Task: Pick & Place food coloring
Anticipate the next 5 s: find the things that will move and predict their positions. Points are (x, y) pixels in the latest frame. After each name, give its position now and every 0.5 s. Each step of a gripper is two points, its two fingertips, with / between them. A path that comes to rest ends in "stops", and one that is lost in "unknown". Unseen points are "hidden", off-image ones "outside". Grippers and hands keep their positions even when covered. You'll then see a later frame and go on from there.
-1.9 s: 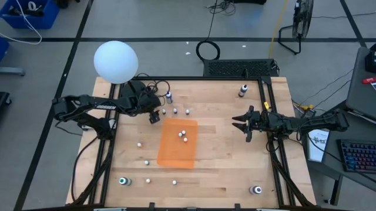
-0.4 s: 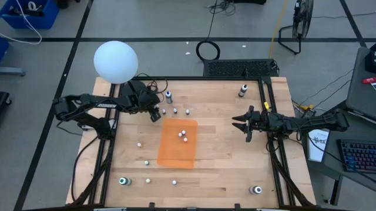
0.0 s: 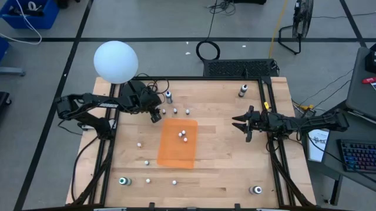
small white-capped food coloring bottle: hidden hidden hidden hidden hidden (164, 121) (168, 125) (171, 129) (171, 132) stops
robot's left gripper: (158, 103)/(160, 109) (157, 102)/(160, 107) (157, 103)/(160, 107) (158, 104)/(159, 106) (159, 104)/(160, 106) (164, 116)/(165, 118) (171, 124)/(171, 126) (173, 129)/(174, 131) (174, 131)/(174, 135) (176, 127)/(177, 134) (160, 106)/(164, 112)

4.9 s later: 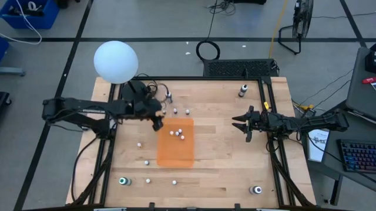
small white-capped food coloring bottle: (164, 111) (164, 111) (164, 111) (164, 111) hidden hidden hidden hidden (163, 115) (169, 132) (170, 142)
robot's left gripper: (162, 109)/(165, 115) (160, 105)/(164, 111) (162, 107)/(165, 113) (162, 106)/(165, 113) (162, 105)/(165, 111) (163, 107)/(166, 113) (163, 106)/(166, 112) (164, 108)/(165, 110) (163, 110)/(164, 112) (170, 131)/(170, 134) (172, 142)/(172, 144)

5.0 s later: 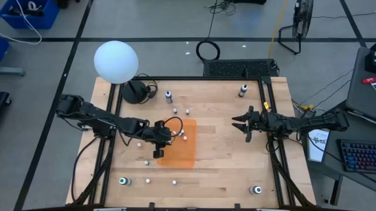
robot's left gripper: (171, 142)/(171, 144) (173, 144)/(172, 147) (174, 144)/(174, 150) (173, 119)/(174, 125) (172, 103)/(175, 111) (175, 105)/(177, 112) (173, 105)/(176, 112) (173, 106)/(175, 112) (174, 108)/(175, 113) stops

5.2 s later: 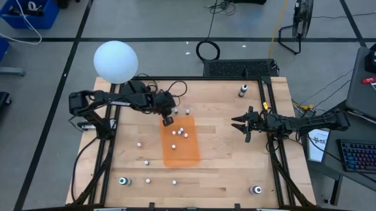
small white-capped food coloring bottle: (176, 111) hidden hidden hidden hidden hidden (217, 118) (228, 126) (241, 137) (254, 148) (264, 157)
robot's left gripper: (172, 109)/(172, 110) (174, 103)/(176, 109) (175, 105)/(176, 112) (175, 105)/(176, 112) (175, 108)/(175, 109) (175, 107)/(175, 109) (181, 107)/(181, 113) (183, 110)/(183, 117) (185, 106)/(185, 114) stops

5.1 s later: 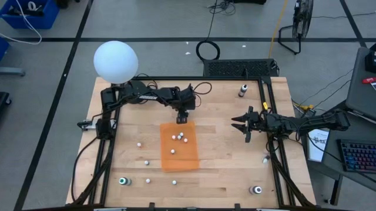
small white-capped food coloring bottle: (187, 112) hidden hidden hidden hidden hidden (200, 124) stops
robot's left gripper: (187, 107)/(187, 114) (188, 107)/(188, 114) (187, 108)/(186, 115) (187, 108)/(187, 115) (187, 108)/(187, 115) (187, 111)/(187, 112) (187, 111)/(187, 112) (190, 110)/(190, 115) (180, 109)/(180, 114) (165, 106)/(165, 112) (154, 105)/(155, 111)

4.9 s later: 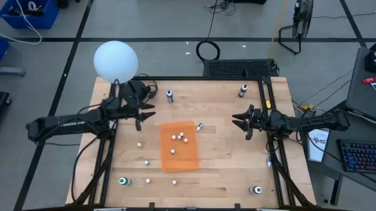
robot's left gripper: (156, 106)/(156, 112) (152, 104)/(153, 110) (152, 104)/(153, 110) (152, 104)/(153, 110) (152, 104)/(153, 110) (151, 103)/(153, 109) (151, 101)/(152, 107) (168, 112)/(169, 118) (187, 116)/(188, 125) (194, 119)/(195, 128) (194, 118)/(195, 126)
robot's right gripper: (232, 120)/(232, 116) (223, 112)/(224, 107) (206, 121)/(205, 113) (199, 129)/(198, 121) (201, 128)/(200, 123) (201, 128)/(201, 126) (200, 119)/(200, 118) (195, 122)/(195, 120) stops

